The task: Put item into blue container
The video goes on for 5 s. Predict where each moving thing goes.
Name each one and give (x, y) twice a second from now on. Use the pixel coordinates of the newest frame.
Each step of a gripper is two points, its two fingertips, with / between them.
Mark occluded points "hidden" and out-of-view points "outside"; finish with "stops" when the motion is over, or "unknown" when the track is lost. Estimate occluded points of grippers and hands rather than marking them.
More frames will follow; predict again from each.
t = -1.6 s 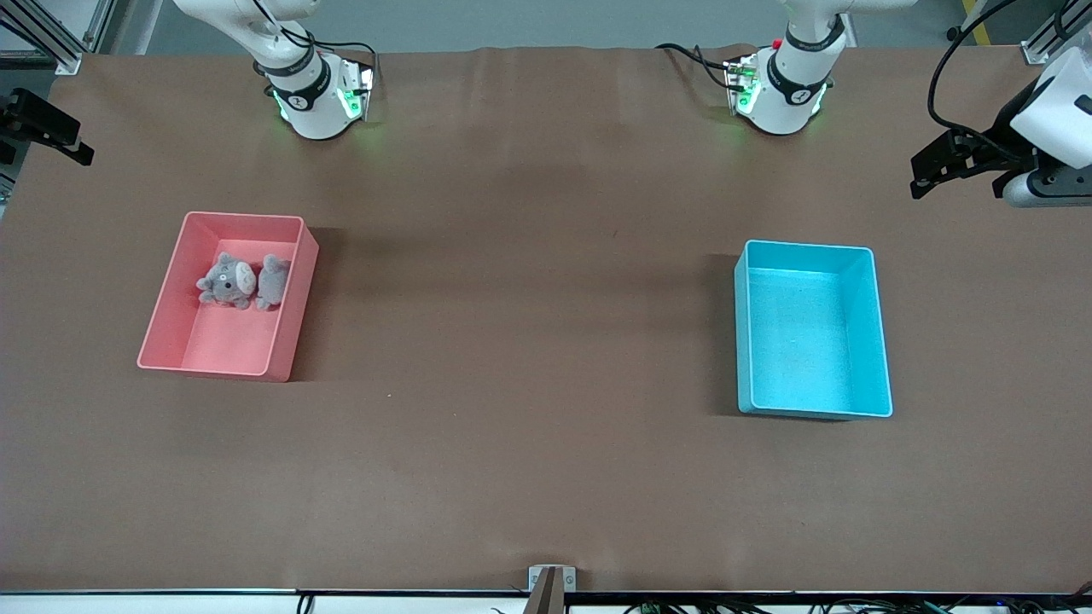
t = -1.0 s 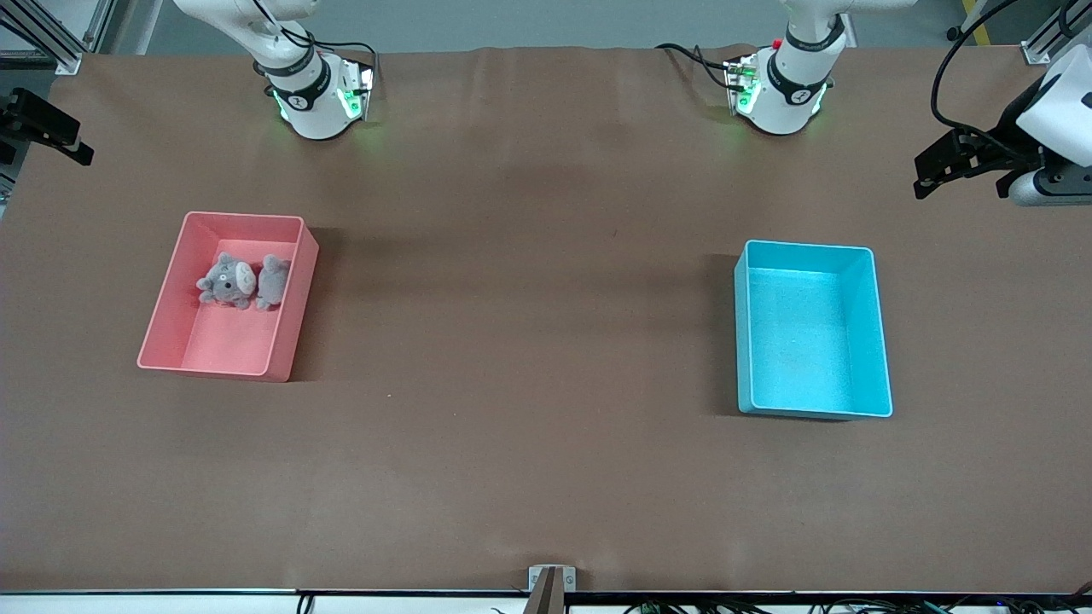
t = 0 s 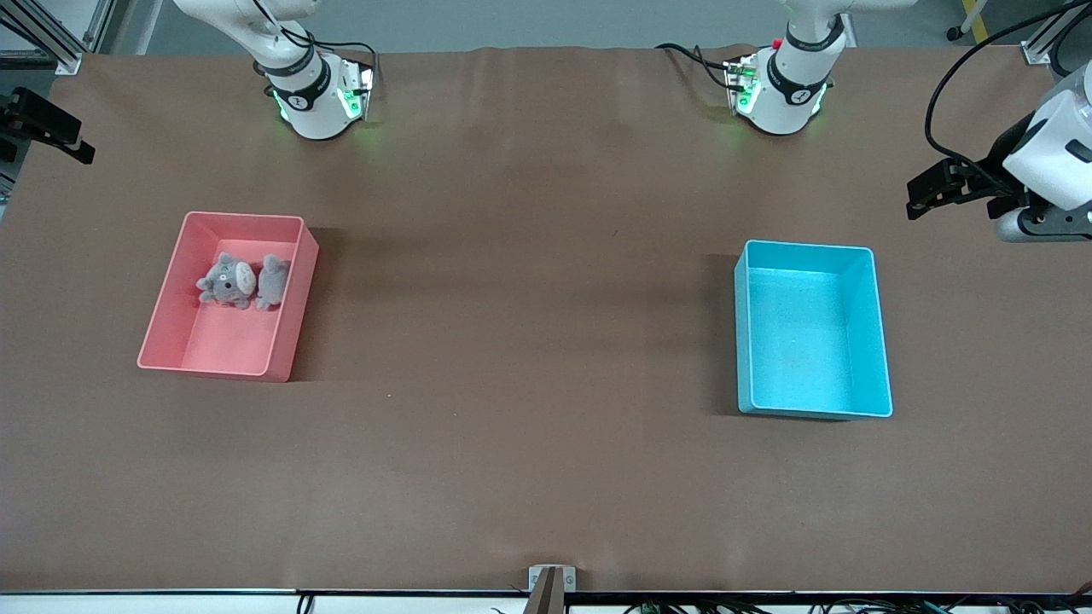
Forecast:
robot's left gripper: (911, 213)/(986, 212) (911, 208)/(985, 206) (908, 207)/(982, 206) (903, 206)/(976, 206) (906, 206)/(980, 205) (907, 207)/(981, 207) (913, 210)/(988, 209) (912, 210)/(986, 209) (913, 210)/(988, 209) (919, 211)/(993, 209) (960, 216)/(1034, 208)

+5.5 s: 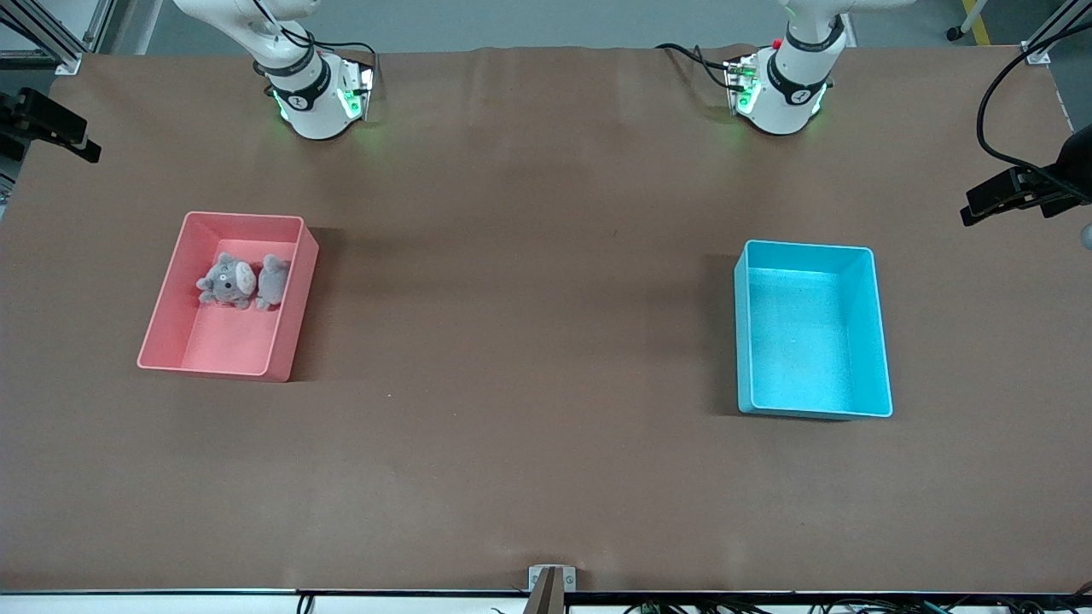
grey and white plush animal: (227, 281) (227, 281) (227, 281) (227, 281) (227, 281) (227, 281) (225, 281) (224, 281) (198, 277) (214, 280) (309, 284)
robot's right gripper: (26, 155)/(97, 157) (63, 236)/(123, 243) (135, 272)/(185, 279) (173, 263)/(216, 274) (191, 262)/(232, 274) (203, 262)/(239, 276) (214, 265)/(242, 275) (224, 269)/(235, 273) (202, 266)/(211, 270) (199, 269)/(208, 274) (307, 274)/(316, 280)

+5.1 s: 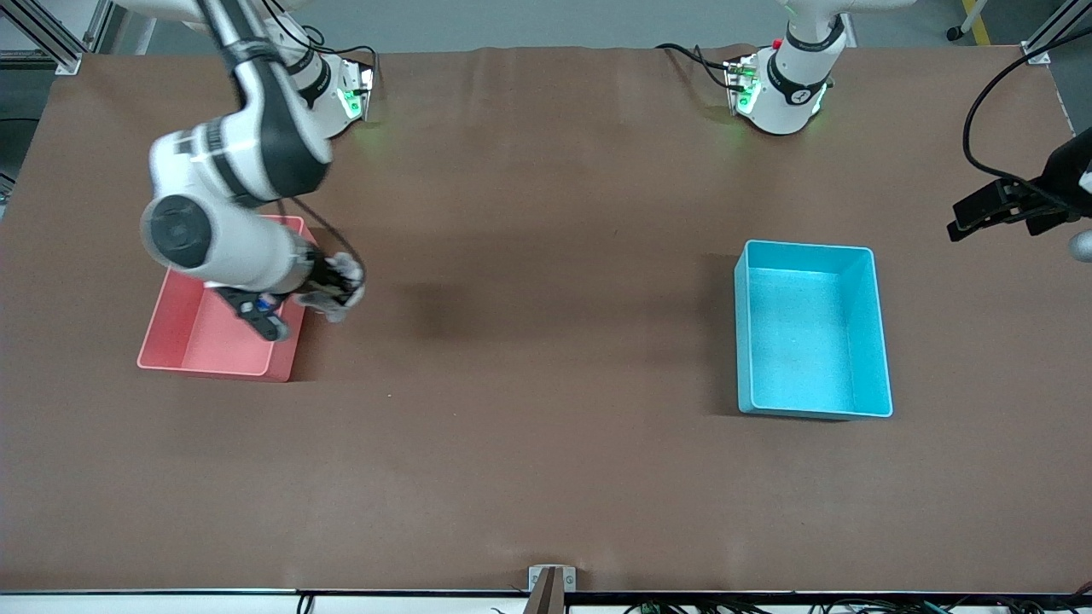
grey and white plush animal: (333, 285) (465, 298) (508, 309) (530, 316) stops
robot's left gripper: (954, 235)/(1026, 229) (872, 278)/(939, 278) (819, 290)/(882, 294) (751, 288)/(812, 291) (679, 296)/(734, 288) (609, 307)/(654, 281) (575, 305)/(613, 272) (551, 296)/(581, 258) (522, 302)/(541, 261) (525, 331)/(534, 289) (531, 335)/(536, 306)
robot's right gripper: (337, 275)/(345, 283) (476, 287)/(481, 294) (531, 295)/(536, 303) (537, 304)/(544, 316) (523, 298)/(542, 337) (411, 299)/(441, 340) (262, 276)/(297, 307) (236, 265)/(267, 289) (252, 263)/(278, 284) (259, 264)/(281, 281) (272, 272)/(278, 277)

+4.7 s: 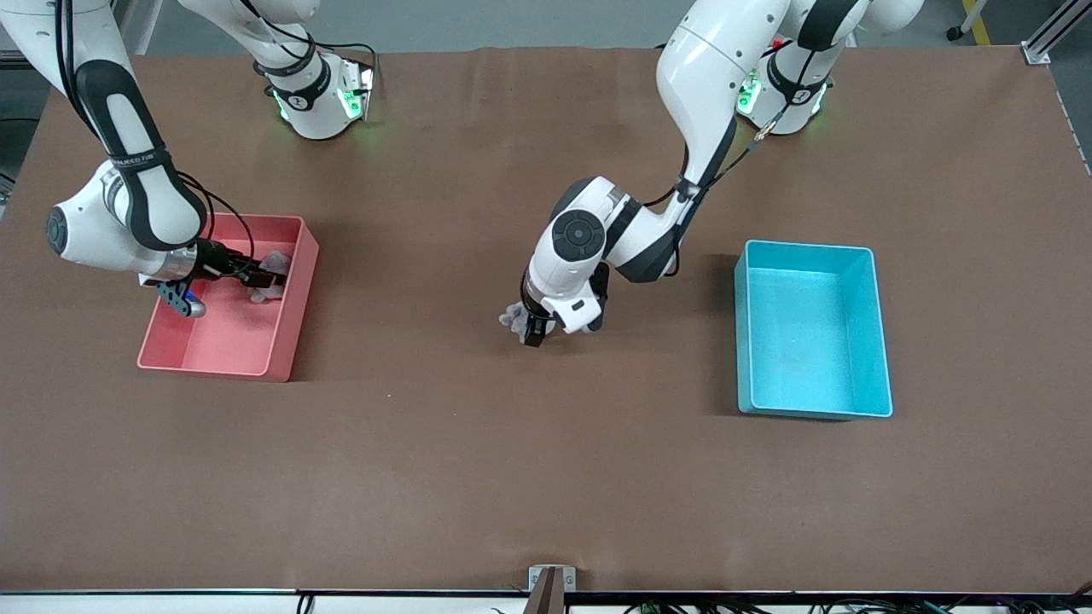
grey and white plush animal: (529, 319) (526, 324) (550, 332) (697, 334) (808, 327) (827, 320) hidden hidden hidden (819, 307) (819, 307)
grey plush animal: (270, 278) (270, 281) (247, 278) (350, 289) (460, 308) (510, 321) stops
robot's left gripper: (529, 336)/(537, 295) (530, 332)/(533, 312) (555, 339)/(560, 324) (703, 341)/(710, 331) (824, 337)/(833, 330) (831, 337)/(857, 319) (821, 341)/(863, 313) (766, 343)/(808, 311) (674, 334)/(714, 301) (592, 321)/(627, 288) (531, 319)/(558, 284)
robot's right gripper: (265, 267)/(281, 278) (271, 274)/(276, 278) (240, 272)/(246, 277) (328, 278)/(334, 285) (471, 298)/(475, 306) (521, 315)/(524, 320) (510, 311)/(522, 332) (452, 299)/(479, 338) (303, 301)/(345, 333) (166, 306)/(218, 321) (83, 281)/(144, 291)

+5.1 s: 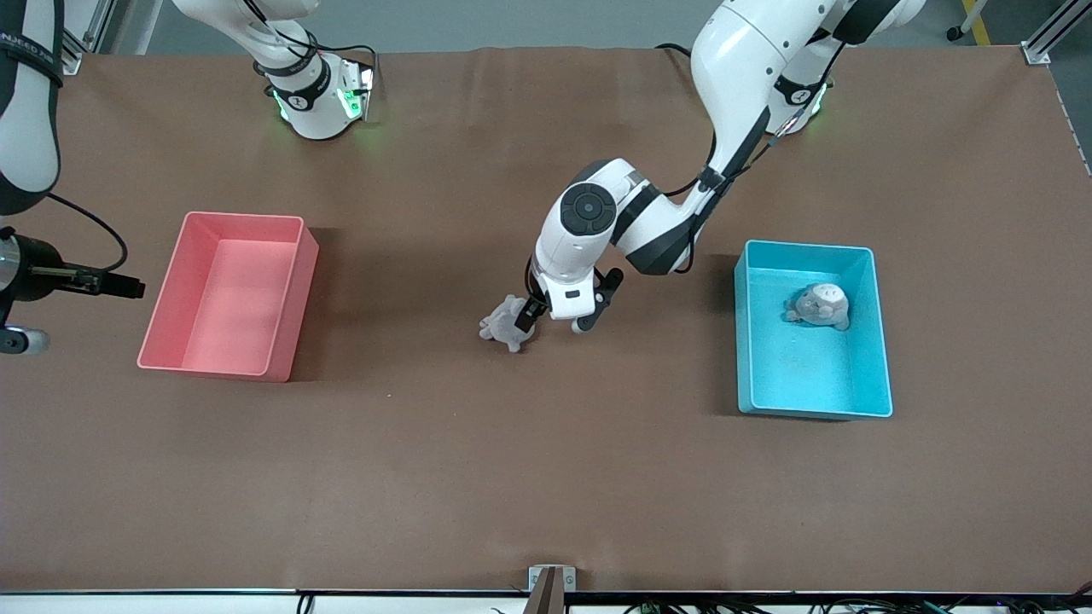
grey plush animal: (508, 322) (508, 324) (505, 326) (509, 331) (551, 329) (646, 324) (753, 319) (860, 314) (849, 324) (838, 334) (826, 344)
robot's left gripper: (525, 324)/(550, 288) (497, 332)/(516, 297) (500, 331)/(512, 309) (507, 332)/(511, 324) (539, 328)/(543, 322) (657, 322)/(662, 315) (789, 306)/(796, 300) (864, 310)/(870, 306) (830, 326)/(847, 315) (873, 354)/(920, 324) (950, 293)/(1014, 270)
robot's right gripper: (76, 279)/(138, 290) (47, 276)/(112, 288) (33, 274)/(98, 284) (48, 264)/(113, 271) (42, 235)/(108, 242) (16, 189)/(86, 195) (0, 170)/(72, 176) (1, 172)/(75, 176) outside/(72, 158) outside/(74, 143) outside/(65, 148)

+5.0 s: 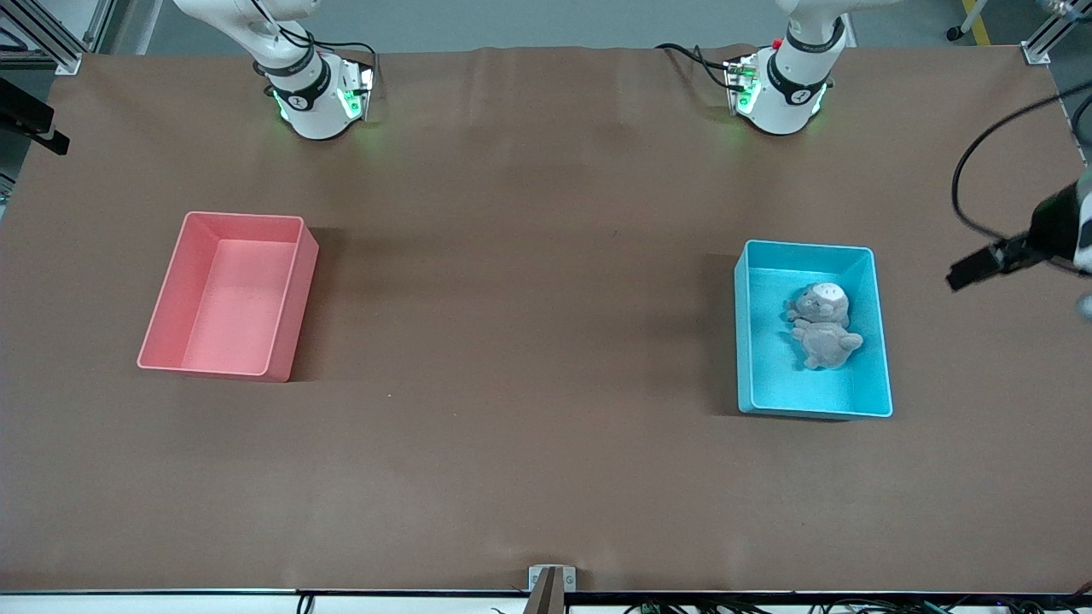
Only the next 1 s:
robot's left gripper: (954, 283)/(1020, 261) (960, 215)/(1032, 199) (963, 203)/(1031, 190)

